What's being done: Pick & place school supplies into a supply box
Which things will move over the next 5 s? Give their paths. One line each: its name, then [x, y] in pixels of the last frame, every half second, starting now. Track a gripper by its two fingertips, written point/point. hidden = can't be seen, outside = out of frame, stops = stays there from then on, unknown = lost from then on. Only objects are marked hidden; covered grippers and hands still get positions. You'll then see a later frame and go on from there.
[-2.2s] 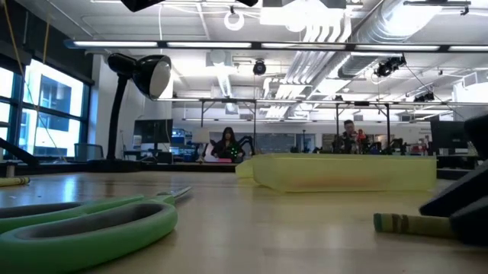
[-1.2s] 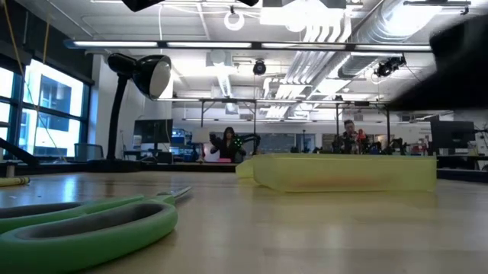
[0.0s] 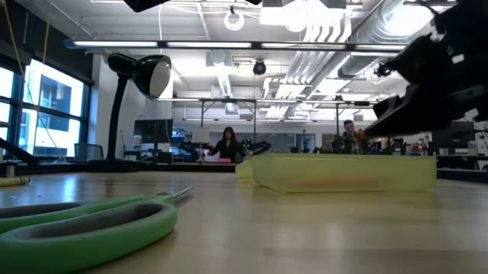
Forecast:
dark green crayon: [393, 133] [376, 133] [374, 163] [381, 185] [381, 185] hidden hidden hidden hidden hidden hidden
robot's left gripper: outside [274, 31]/[289, 14] [274, 29]/[289, 12] [270, 25]/[287, 5] outside outside [135, 43]/[150, 23] [23, 46]/[37, 35] outside stops
robot's right gripper: [367, 130]/[367, 130] [353, 132]/[352, 132] [353, 159]/[351, 159] [350, 151]/[344, 151] [325, 115]/[319, 118] [329, 83]/[319, 88] [334, 74]/[323, 80] [355, 69]/[341, 77] stops

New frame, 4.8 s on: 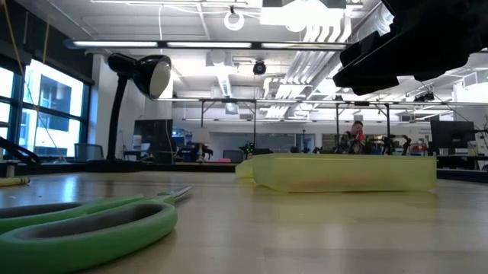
black crayon: hidden hidden hidden hidden hidden hidden hidden hidden hidden [243, 188] [215, 189]
robot's left gripper: outside outside outside outside outside outside outside outside outside [46, 133]/[46, 133] [207, 136]/[209, 135]
robot's right gripper: [354, 71]/[340, 77] [357, 79]/[343, 85] [359, 82]/[344, 88] [362, 82]/[347, 88] [362, 82]/[347, 87] [360, 75]/[345, 82] [363, 70]/[347, 78] [358, 68]/[343, 76] [361, 70]/[346, 78] [361, 69]/[345, 77] [379, 103]/[366, 108]

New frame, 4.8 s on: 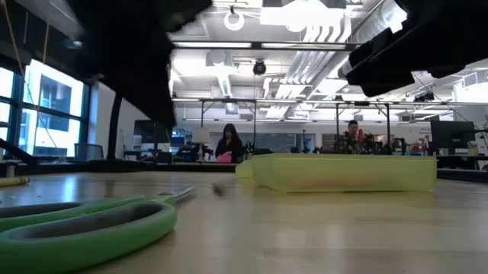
green-handled scissors: [91, 225] [91, 225] [91, 225] [91, 225] [91, 225] [91, 225] [108, 225] [118, 227] [159, 105] [267, 54] [313, 85]
black crayon: [218, 190] [212, 189] [206, 188] [206, 188] [206, 188] hidden hidden hidden [252, 185] stops
robot's left gripper: [172, 127]/[174, 126] [201, 145]/[204, 144] [184, 151]/[195, 149] [94, 158]/[104, 159] [12, 137]/[22, 141] [72, 66]/[82, 64] [68, 66]/[79, 64] [101, 58]/[112, 53] [105, 54]/[116, 48] stops
robot's right gripper: [369, 67]/[353, 75] [383, 102]/[371, 107] [381, 76]/[368, 85] [360, 39]/[340, 54] [241, 6]/[209, 20] [135, 194]/[116, 179] [180, 244]/[159, 231] [163, 239]/[161, 238] [143, 137]/[143, 137] [242, 21]/[242, 21] [279, 104]/[279, 104]

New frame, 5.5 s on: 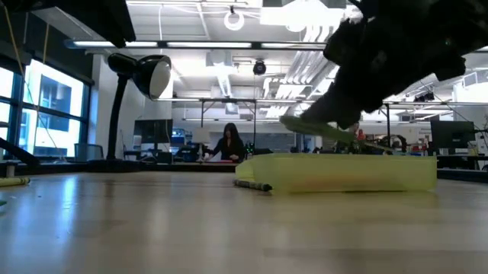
green-handled scissors: [329, 133] [324, 124] [326, 138] [328, 152] [332, 167] [335, 175] stops
robot's left gripper: [124, 46]/[134, 39] [124, 46]/[135, 38] [125, 45]/[136, 38] [127, 44]/[138, 37] [127, 44]/[138, 37] [110, 48]/[121, 40] [97, 63]/[109, 55] outside outside/[15, 55] outside outside
robot's right gripper: [302, 121]/[302, 121] [295, 104]/[295, 104] [292, 111]/[292, 111] [289, 139]/[289, 139] [298, 151]/[298, 153] [288, 109]/[289, 114] [292, 67]/[290, 77] [297, 78]/[295, 86] [300, 85]/[298, 93] stops

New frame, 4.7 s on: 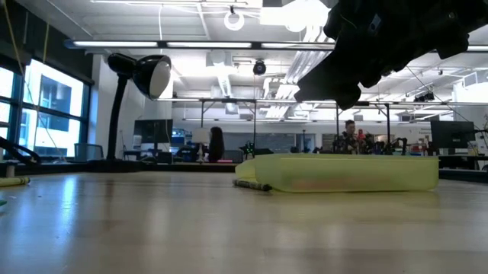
green crayon: [2, 202] [2, 202] [9, 202] [15, 203] [19, 203] [26, 198] [35, 192] [41, 190] [45, 189] stops
robot's left gripper: outside outside outside [51, 126]/[65, 121] outside [9, 187]/[23, 184] [22, 54]/[27, 51] [54, 75]/[57, 69] [52, 122]/[49, 115] [87, 152]/[89, 146] [63, 169]/[58, 166]
robot's right gripper: [298, 86]/[296, 94] [298, 87]/[296, 94] [298, 87]/[297, 95] [300, 88]/[298, 96] [300, 91]/[299, 99] [300, 90]/[299, 98] [300, 90]/[299, 98] [302, 92]/[300, 100] [303, 94]/[301, 101] [303, 94]/[300, 101] [306, 92]/[303, 100]

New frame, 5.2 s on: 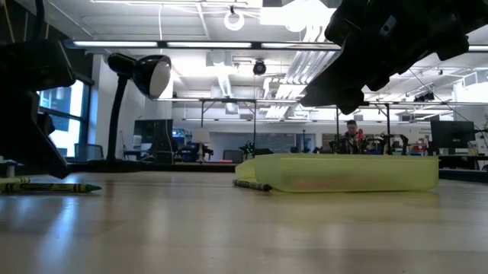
green crayon: [49, 187] [47, 188] [46, 188] [45, 188] [45, 188] [46, 188] [102, 154] [262, 149] [322, 165] hidden hidden
robot's left gripper: [62, 174]/[56, 171] [65, 196]/[61, 195] [67, 212]/[64, 211] [53, 218]/[49, 218] [68, 216]/[65, 217] [70, 214]/[69, 214] [132, 147]/[134, 146] [307, 121]/[310, 120] [338, 165]/[347, 164] [329, 154]/[347, 153] [271, 86]/[285, 86]
robot's right gripper: [306, 92]/[303, 100] [306, 92]/[303, 100] [309, 93]/[306, 101] [310, 94]/[306, 102] [310, 94]/[306, 102] [310, 94]/[306, 102] [309, 94]/[305, 102] [317, 93]/[312, 101] [350, 71]/[347, 78] [359, 80]/[355, 87] [369, 84]/[364, 92]

